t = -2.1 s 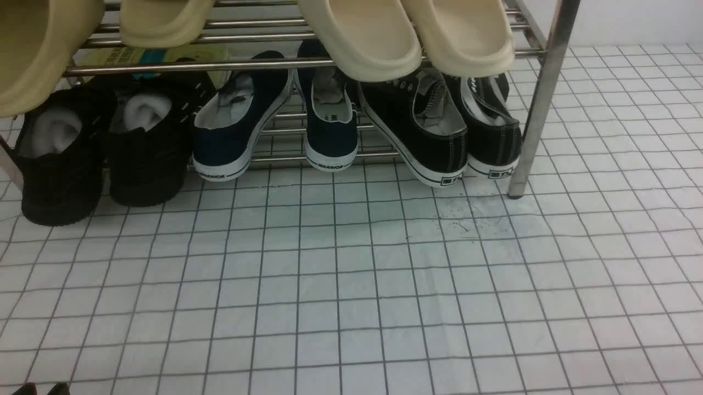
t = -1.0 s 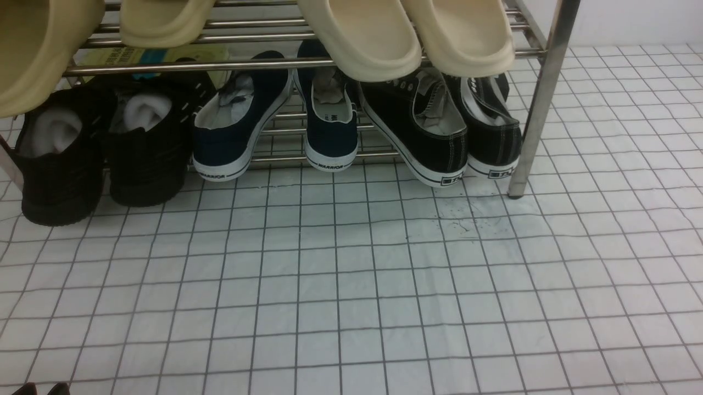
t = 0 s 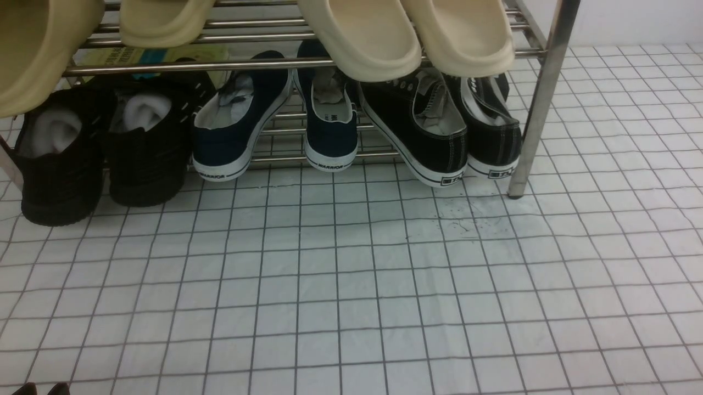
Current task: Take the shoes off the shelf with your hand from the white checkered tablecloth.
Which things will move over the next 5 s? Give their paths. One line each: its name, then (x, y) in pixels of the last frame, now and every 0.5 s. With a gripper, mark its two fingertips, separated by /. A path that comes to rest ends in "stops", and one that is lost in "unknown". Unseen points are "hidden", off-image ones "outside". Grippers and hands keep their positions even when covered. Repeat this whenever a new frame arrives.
black canvas sneaker with white sole: (410, 119) (410, 119) (410, 119) (410, 119) (410, 119) (410, 119) (411, 119) (424, 119) (454, 122) (486, 160) (492, 235)
robot's right gripper: outside outside (605, 269)/(605, 270) (507, 190)/(509, 190) (422, 147)/(452, 131) (403, 141)/(434, 121) (418, 141)/(421, 138) (434, 125)/(435, 125) (462, 100)/(464, 99) (501, 136)/(503, 135) (496, 213)/(498, 212)

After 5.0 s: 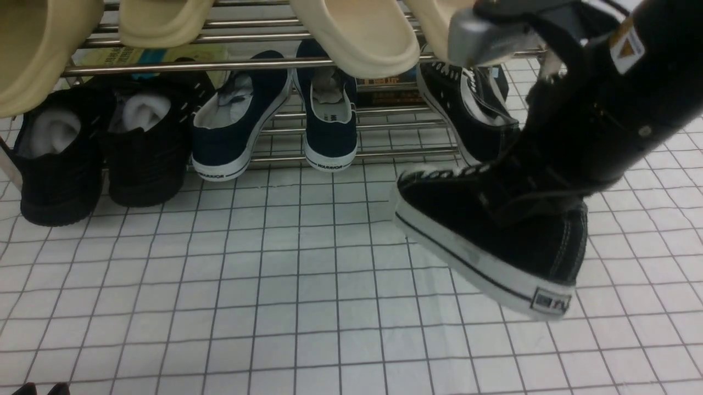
black canvas sneaker with white sole: (492, 235) (459, 240) (425, 245) (392, 250) (398, 250) (397, 258) (392, 272) (387, 286) (381, 293) (375, 294) (373, 294)
robot's right gripper: (496, 213)/(498, 212) (431, 220)/(433, 219) (386, 245)/(389, 244) (390, 238)/(402, 234) (394, 236)/(434, 224) (404, 275)/(449, 260) (433, 294)/(435, 293) (436, 304)/(438, 303) (398, 312)/(427, 302) (459, 183)/(459, 183) (462, 126)/(492, 111)

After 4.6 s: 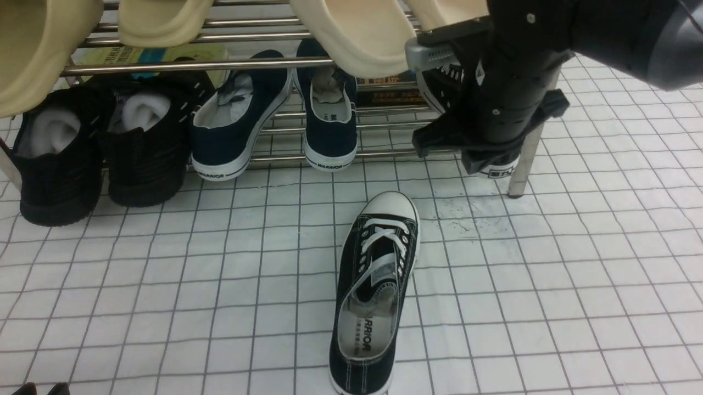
black canvas sneaker with white sole: (471, 112) (471, 112) (472, 115) (479, 127) (501, 165) (517, 204) (502, 226) (486, 239) (468, 251) (463, 261) (464, 263)
robot's right gripper: (467, 166)/(472, 165) (462, 131)/(495, 112) (453, 141)/(478, 122) (475, 143)/(476, 142) (503, 149)/(505, 148) (530, 208)/(533, 207) (499, 209)/(502, 208) (485, 220)/(487, 219) (434, 258)/(438, 257) (433, 294)/(447, 290) (434, 249)/(463, 234)

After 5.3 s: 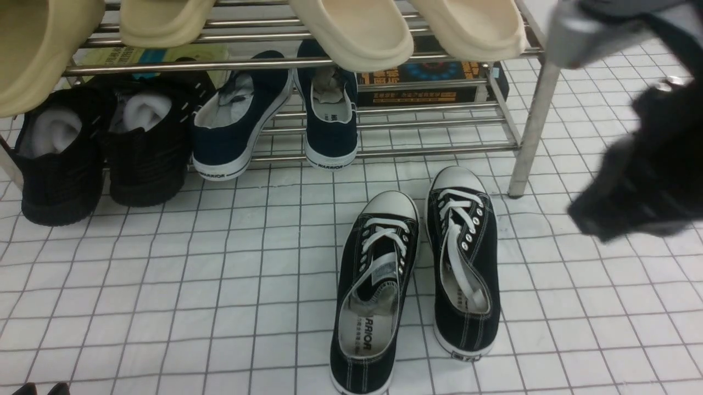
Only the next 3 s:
robot's right gripper: (563, 213)/(563, 213) (652, 310)/(652, 310) (645, 312)/(646, 312) (665, 331)/(667, 329) outside outside outside

